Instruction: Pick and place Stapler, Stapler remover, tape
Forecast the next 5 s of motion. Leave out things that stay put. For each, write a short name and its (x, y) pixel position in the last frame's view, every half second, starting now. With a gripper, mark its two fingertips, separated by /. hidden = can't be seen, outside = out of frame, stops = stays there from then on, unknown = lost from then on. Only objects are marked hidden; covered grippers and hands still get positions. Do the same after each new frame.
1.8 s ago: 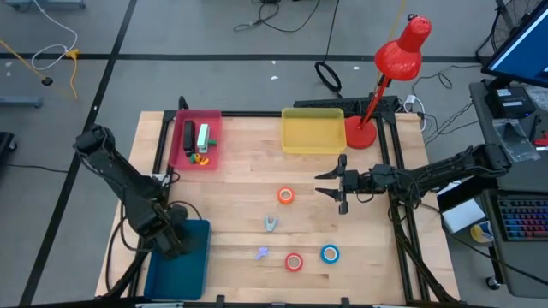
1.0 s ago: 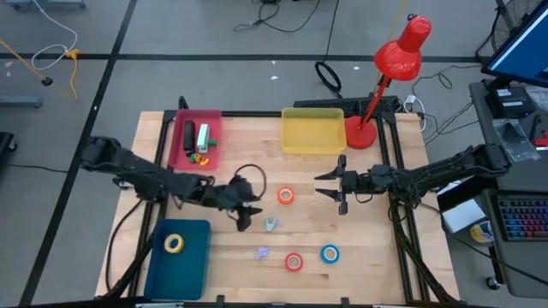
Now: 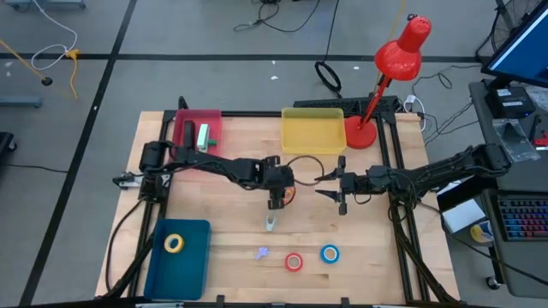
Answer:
orange tape roll: (286, 195) (286, 194) (285, 192) (261, 194) (231, 205) (204, 229) (183, 257) hidden hidden hidden hidden
robot's left gripper: (285, 179)/(285, 190) (284, 181)/(286, 191) (280, 184)/(282, 190) (268, 181)/(269, 183) (231, 192)/(232, 194) (198, 235)/(200, 236) (159, 269)/(162, 270) (162, 264)/(164, 265) (164, 261)/(166, 262) (160, 259)/(167, 265) (155, 258)/(166, 265)
robot's right gripper: (314, 189)/(314, 180) (314, 189)/(314, 180) (314, 190)/(314, 180) (314, 190)/(314, 180) (314, 190)/(314, 181) (314, 190)/(314, 181) (314, 190)/(314, 181) (314, 190)/(314, 181) (314, 190)/(314, 181) (314, 190)/(314, 181) (321, 214)/(318, 205)

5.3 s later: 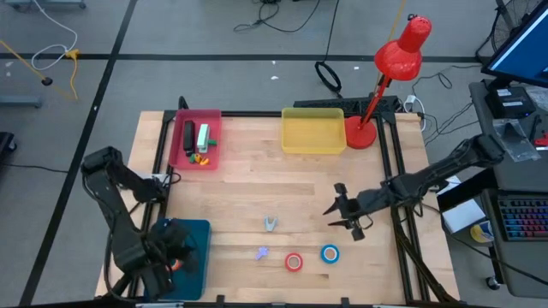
blue tape roll: (330, 254) (330, 254) (330, 254) (330, 254) (327, 256) (325, 255) (323, 249) (323, 244) (325, 247) (323, 248) (319, 246)
robot's left gripper: (183, 239)/(193, 247) (211, 209)/(220, 220) (224, 203)/(231, 214) (226, 201)/(233, 212) (227, 202)/(234, 213) (228, 203)/(235, 214) (228, 203)/(235, 214) (234, 205)/(241, 216) (244, 207)/(250, 219) stops
robot's right gripper: (326, 224)/(323, 215) (334, 237)/(332, 229) (332, 244)/(331, 236) (332, 248)/(332, 240) (331, 246)/(331, 238) (330, 239)/(330, 237) (329, 234)/(329, 233) (324, 224)/(324, 224) (324, 226)/(324, 225) (326, 239)/(325, 229) (323, 240)/(322, 229)

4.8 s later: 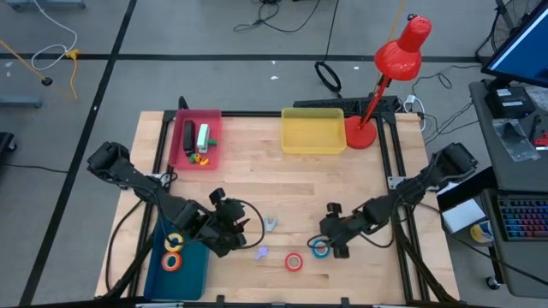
blue tape roll: (320, 248) (317, 244) (316, 244) (315, 244) (310, 241) (298, 235) (290, 229) (285, 222) (278, 215) (277, 216) (246, 217)
robot's left gripper: (245, 207)/(250, 218) (245, 206)/(250, 218) (245, 206)/(250, 218) (245, 206)/(250, 218) (248, 208)/(253, 220) (266, 222)/(268, 236) (275, 218)/(276, 233) (278, 218)/(279, 233) (281, 216)/(282, 231) (282, 223)/(282, 229) (242, 222)/(243, 224)
robot's right gripper: (324, 240)/(323, 229) (324, 241)/(323, 230) (319, 242)/(318, 230) (317, 242)/(317, 231) (313, 233)/(313, 231) (291, 228)/(290, 226) (288, 224)/(288, 222) (282, 214)/(282, 212) (276, 207)/(277, 205) (274, 209)/(274, 205) (275, 222)/(274, 212)

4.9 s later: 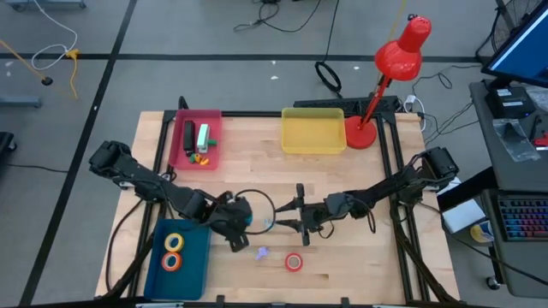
blue tape roll: (246, 217) hidden hidden hidden hidden hidden (193, 235) stops
robot's left gripper: (251, 222)/(251, 224) (208, 228)/(210, 230) (194, 242)/(196, 243) (194, 239)/(196, 240) (191, 236)/(200, 242) (199, 228)/(209, 234) (228, 216)/(232, 228) (232, 212)/(236, 225) stops
robot's right gripper: (275, 221)/(274, 211) (276, 223)/(274, 213) (276, 223)/(275, 213) (276, 223)/(275, 213) (278, 224)/(276, 215) (293, 245)/(290, 236) (296, 254)/(293, 245) (296, 253)/(294, 244) (294, 255)/(292, 246) stops

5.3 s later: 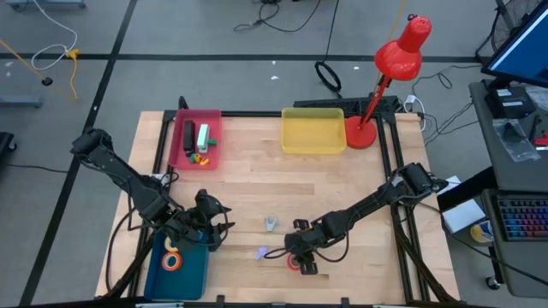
red tape roll: (295, 261) (290, 254) (266, 241) (256, 236) (255, 232) (254, 228) (246, 226) (225, 227) (209, 234) hidden hidden
robot's left gripper: (232, 211)/(236, 224) (236, 213)/(239, 226) (245, 225)/(245, 241) (254, 223)/(254, 239) (251, 228)/(250, 244) (257, 227)/(256, 243) (256, 237)/(256, 240) (240, 232)/(240, 234) (203, 256)/(205, 257) (193, 271)/(195, 272) (193, 266)/(197, 269)
robot's right gripper: (297, 255)/(296, 247) (291, 248)/(290, 246) (261, 236)/(261, 234) (251, 228)/(251, 226) (254, 222)/(255, 221) (251, 220)/(251, 218) (251, 222)/(250, 218) (263, 234)/(261, 226) (269, 229)/(267, 220) (267, 229)/(265, 221) (264, 230)/(262, 221)

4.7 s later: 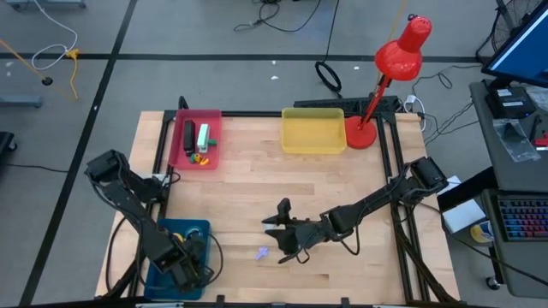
light blue staple remover: (271, 224) (271, 224) (271, 224) (271, 224) (271, 224) (271, 222) (271, 219) (270, 213) (274, 203) hidden hidden
robot's left gripper: (194, 269)/(196, 270) (193, 263)/(199, 269) (202, 257)/(206, 264) (217, 245)/(219, 253) (222, 237)/(223, 246) (229, 227)/(231, 237) stops
robot's right gripper: (265, 230)/(263, 221) (264, 230)/(263, 221) (278, 231)/(275, 223) (277, 229)/(273, 221) (277, 226)/(272, 217) (278, 227)/(273, 219) (279, 223)/(274, 216) (277, 218)/(274, 212) (277, 212)/(276, 210) (290, 155)/(290, 153) (308, 125)/(308, 123)

